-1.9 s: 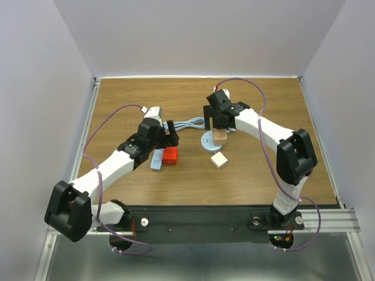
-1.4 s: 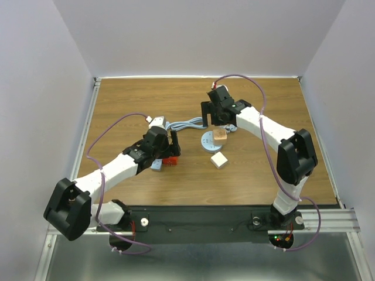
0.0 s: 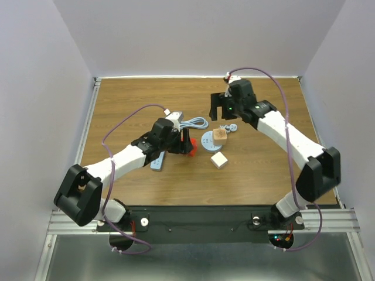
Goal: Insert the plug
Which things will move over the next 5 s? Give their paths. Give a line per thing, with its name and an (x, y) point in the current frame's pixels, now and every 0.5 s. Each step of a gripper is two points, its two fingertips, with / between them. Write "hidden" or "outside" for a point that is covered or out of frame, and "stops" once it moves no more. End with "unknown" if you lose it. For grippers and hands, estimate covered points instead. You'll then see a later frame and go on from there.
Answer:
red cube plug: (189, 146) (206, 145) (206, 148) (205, 152) (203, 157) (203, 153) (203, 153) (204, 151) (204, 147) (207, 137) (207, 136)
robot's left gripper: (181, 146)/(193, 148) (199, 141)/(206, 148) (199, 143)/(203, 153) (199, 145)/(202, 155) (198, 151)/(197, 165) (199, 146)/(199, 159) (199, 146)/(200, 159) (200, 144)/(201, 156) (199, 143)/(201, 154) (175, 130)/(187, 135) (150, 143)/(166, 140)
robot's right gripper: (210, 115)/(229, 112) (208, 123)/(219, 111) (208, 140)/(209, 124) (210, 148)/(208, 133) (210, 148)/(207, 134) (214, 156)/(208, 140) (207, 157)/(203, 142) (204, 163)/(201, 149) (202, 157)/(202, 146) (204, 143)/(211, 134) (202, 141)/(210, 132)

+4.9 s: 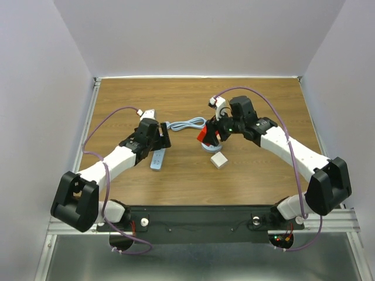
red cube plug: (207, 136) (207, 136) (207, 136) (206, 136) (205, 136) (201, 138) (197, 139) (192, 140) (190, 140) stops
light blue power strip: (159, 153) (159, 153) (161, 152) (180, 150) (191, 149) (190, 149) stops
robot's left gripper: (152, 143)/(168, 141) (151, 150)/(167, 146) (155, 153)/(172, 150) (174, 152)/(187, 152) (186, 149)/(196, 151) (179, 153)/(194, 155) (161, 138)/(178, 138) (154, 136)/(169, 133) (156, 136)/(171, 133) stops
robot's right gripper: (202, 141)/(210, 132) (202, 141)/(209, 133) (201, 141)/(209, 133) (201, 142)/(208, 134) (201, 142)/(209, 134) (201, 144)/(209, 136) (195, 138)/(201, 128) (188, 147)/(193, 136) stops

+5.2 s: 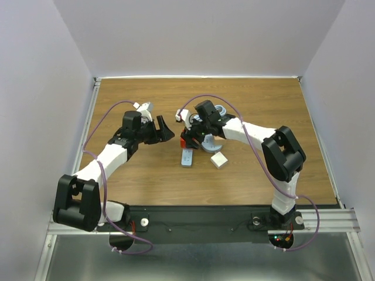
robot's left gripper: (161, 136)/(174, 134) (171, 141)/(184, 140) (176, 141)/(187, 139) (177, 139)/(188, 138) (179, 139)/(188, 138) stops

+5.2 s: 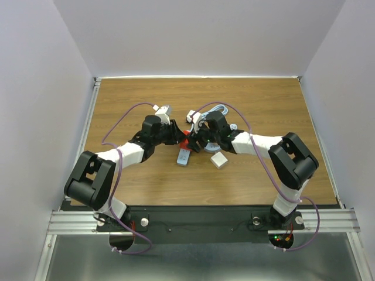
red cube plug: (187, 140) (187, 140) (186, 140) (186, 140) (189, 142) (193, 144) (197, 145) stops
light blue power strip: (186, 149) (186, 149) (186, 149) (185, 149) (189, 150) (193, 151) (196, 153) stops
white charger plug: (219, 160) (219, 160) (219, 160) (219, 160) (219, 161) (220, 162) (221, 164) (221, 164) (220, 165) (213, 155) (205, 149)
robot's left gripper: (181, 139)/(186, 139) (181, 139)/(186, 139) (180, 139)/(185, 139) (179, 138)/(189, 137) (169, 138)/(184, 137) (171, 136)/(187, 136) (171, 136)/(187, 136) (174, 133)/(189, 133) (177, 132)/(192, 133) (185, 145)/(197, 146) (192, 145)/(202, 145)
robot's right gripper: (186, 148)/(191, 138) (185, 148)/(191, 138) (184, 148)/(191, 138) (184, 147)/(191, 137) (184, 145)/(192, 136) (191, 142)/(205, 129) (207, 157)/(224, 147) (213, 164)/(229, 156) (215, 167)/(223, 163) (208, 157)/(216, 150) (202, 153)/(208, 144)

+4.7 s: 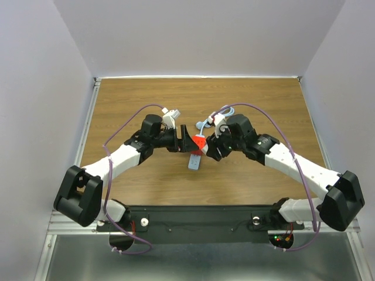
white charger plug: (209, 149) (203, 150) (201, 149) (196, 140) (186, 121) (182, 105) (187, 106) (193, 109) (196, 110) (199, 112) (198, 125)
robot's left gripper: (187, 147)/(199, 148) (195, 145)/(204, 146) (203, 150)/(207, 150) (198, 140)/(201, 139) (182, 117)/(186, 118) (177, 98)/(180, 103) (183, 101)/(185, 108) (190, 105)/(191, 111) (192, 107)/(193, 114) (191, 111)/(195, 121) (164, 114)/(176, 116)
robot's right gripper: (206, 154)/(213, 146) (201, 155)/(207, 146) (201, 156)/(206, 146) (202, 149)/(215, 134) (193, 118)/(208, 108) (188, 117)/(193, 105) (191, 119)/(193, 103) (193, 115)/(194, 102) (195, 114)/(195, 107) (200, 113)/(203, 106) (198, 125)/(202, 120)

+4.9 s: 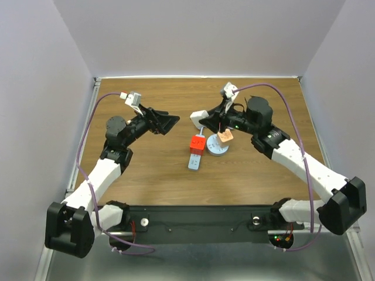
white charger plug: (199, 119) (196, 149) (196, 156) (195, 159) stops
robot's left gripper: (168, 112)/(179, 116) (159, 121)/(173, 120) (162, 123)/(175, 122) (164, 124)/(176, 124) (164, 124)/(177, 124) stops
robot's right gripper: (199, 120)/(203, 114) (194, 150)/(197, 144) (193, 158)/(195, 152) (192, 161)/(195, 155) (193, 163)/(196, 156) (194, 161)/(197, 155) (196, 161)/(198, 155) (193, 161)/(195, 155) (191, 162)/(193, 156) (190, 163)/(192, 156) (190, 166)/(193, 159)

